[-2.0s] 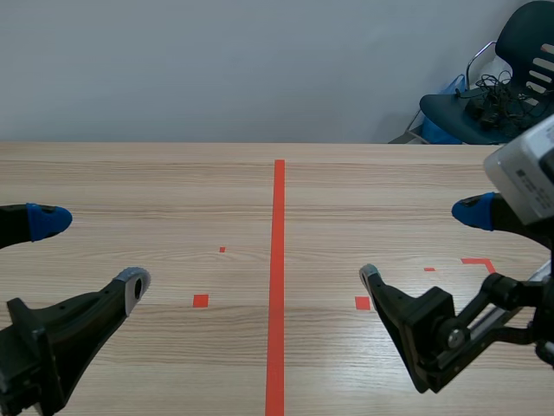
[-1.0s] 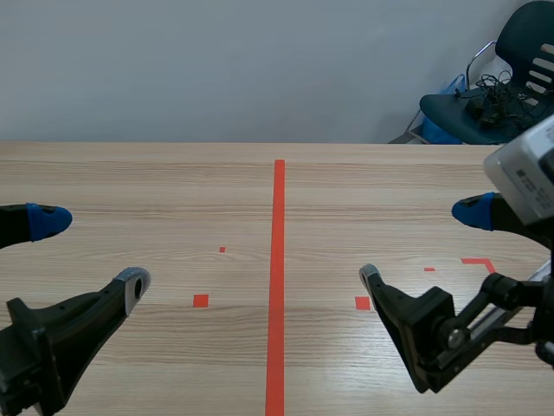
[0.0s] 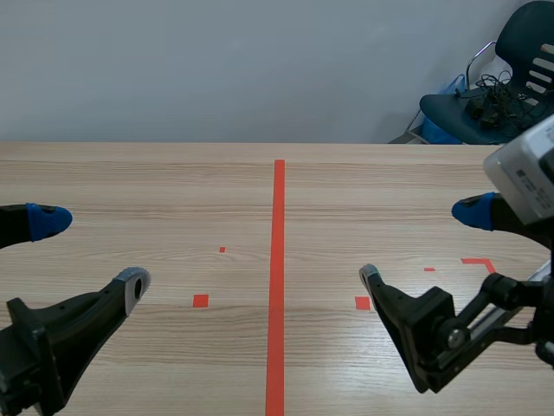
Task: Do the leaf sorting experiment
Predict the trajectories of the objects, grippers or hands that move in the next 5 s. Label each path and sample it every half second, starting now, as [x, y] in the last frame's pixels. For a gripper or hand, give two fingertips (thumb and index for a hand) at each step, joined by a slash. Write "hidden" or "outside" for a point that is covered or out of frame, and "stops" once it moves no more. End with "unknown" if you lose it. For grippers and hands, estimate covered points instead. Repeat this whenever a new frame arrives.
large white tile with branching leaf: hidden hidden [294, 296] [295, 264] [290, 257] [290, 257] [290, 257] [290, 257] [288, 257] [182, 170] [36, 189]
human hand: outside outside [264, 290]/[285, 276] [268, 245]/[289, 229] [227, 256]/[246, 209] outside outside outside outside outside outside
robot's left gripper: [80, 228]/[147, 279] [80, 228]/[147, 279] [81, 225]/[148, 276] [81, 225]/[148, 276] [81, 231]/[148, 282] [119, 244]/[181, 304] [193, 279]/[245, 313] [251, 237]/[306, 268] [288, 257]/[292, 259] [219, 173]/[221, 174] [8, 175]/[11, 175]

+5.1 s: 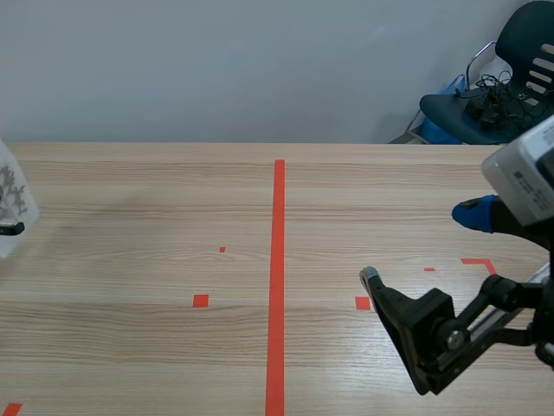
large white tile with branching leaf: [5, 198] [4, 238] [3, 254] stops
small white tile with lobed leaf: hidden hidden hidden hidden hidden [192, 325] [261, 296] [261, 296] [261, 296] [261, 297] [288, 286]
human hand: outside outside outside outside outside [161, 328]/[233, 314] [230, 296]/[306, 307] outside outside outside outside
robot's left gripper: outside/[2, 192] outside outside/[7, 189] [12, 79]/[64, 124] [26, 134]/[97, 176] [19, 162]/[84, 195] [19, 162]/[84, 196] [20, 162]/[85, 196] [19, 160]/[84, 194] [18, 156]/[84, 190] [18, 156]/[84, 190]
robot's right gripper: [366, 265]/[450, 211] [366, 265]/[450, 211] [366, 265]/[451, 211] [415, 169]/[515, 117] [429, 153]/[531, 111] [429, 160]/[530, 118] [430, 179]/[528, 138] [411, 191]/[496, 143] [300, 300]/[350, 249] [235, 312]/[280, 260] [256, 295]/[261, 290]

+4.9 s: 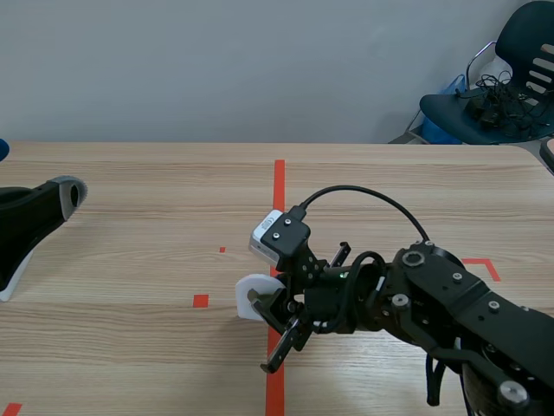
small white tile with lobed leaf: [261, 298] [392, 240] [523, 181] hidden hidden [551, 272] [551, 272] [551, 272] [551, 272] hidden hidden
white tile with brown fern leaf: hidden hidden hidden hidden hidden hidden hidden hidden hidden [264, 287] [268, 274]
human hand: outside outside outside outside outside outside outside outside outside [252, 284]/[269, 270] [232, 279]/[246, 241]
robot's right gripper: [252, 298]/[263, 284] [265, 254]/[268, 251] [508, 174]/[513, 173] [544, 237]/[548, 238] outside outside [545, 106]/outside [437, 192]/[515, 159] [417, 178]/[498, 144] [425, 193]/[512, 142] [425, 193]/[512, 140]

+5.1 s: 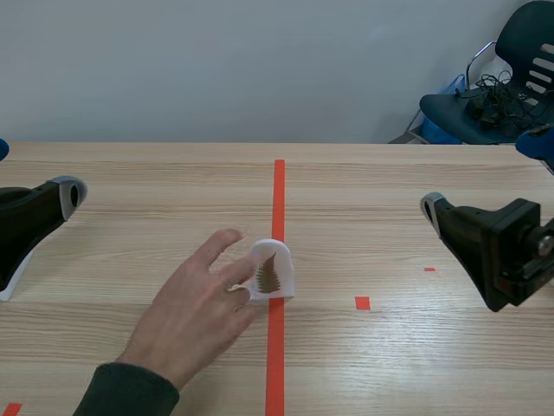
white tile with brown fern leaf: [269, 270] [269, 270] [269, 270] [269, 270] [269, 270] [271, 273] [279, 258] [171, 242] [77, 242] [47, 250] [38, 254]
robot's left gripper: [18, 156]/[84, 190] [18, 156]/[84, 190] [86, 214]/[144, 268] [160, 243]/[209, 287] [223, 259]/[266, 306] [275, 265]/[294, 285] [288, 274]/[289, 275] [184, 214]/[185, 214] [67, 225]/[68, 225] [48, 237]/[49, 237] [29, 210]/[59, 210]

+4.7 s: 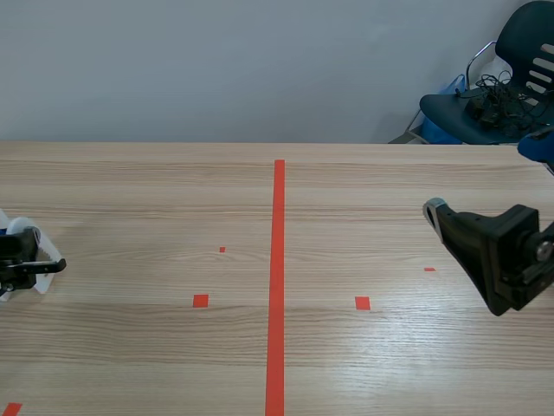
white tile with green fern leaf: hidden hidden hidden hidden hidden hidden hidden [267, 265] [276, 264] [285, 263] [285, 263]
robot's left gripper: [27, 235]/[39, 234] [22, 144]/[64, 148] [56, 132]/[130, 151] [73, 178]/[150, 221] [72, 175]/[149, 218] [72, 175]/[149, 218] [72, 175]/[149, 218] [72, 175]/[149, 218] [72, 175]/[149, 218] [100, 244]/[164, 292] [211, 272]/[262, 316]
robot's right gripper: [427, 198]/[514, 143] [427, 198]/[514, 143] [426, 191]/[514, 136] [417, 204]/[502, 148] [418, 211]/[503, 148] [419, 218]/[503, 155] [419, 218]/[504, 155] [421, 228]/[504, 164] stops

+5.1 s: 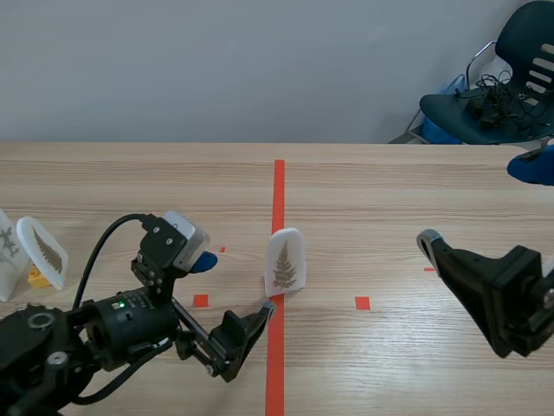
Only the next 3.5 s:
white tile with green fern leaf: [285, 263] [285, 263] [285, 263] [184, 260] [83, 257] [5, 304] [18, 283] [18, 283]
robot's left gripper: [222, 269]/[273, 310] [281, 261]/[328, 294] [287, 263]/[289, 264] [264, 203]/[266, 204] [85, 254]/[87, 254] outside/[1, 288] outside/[20, 270] outside

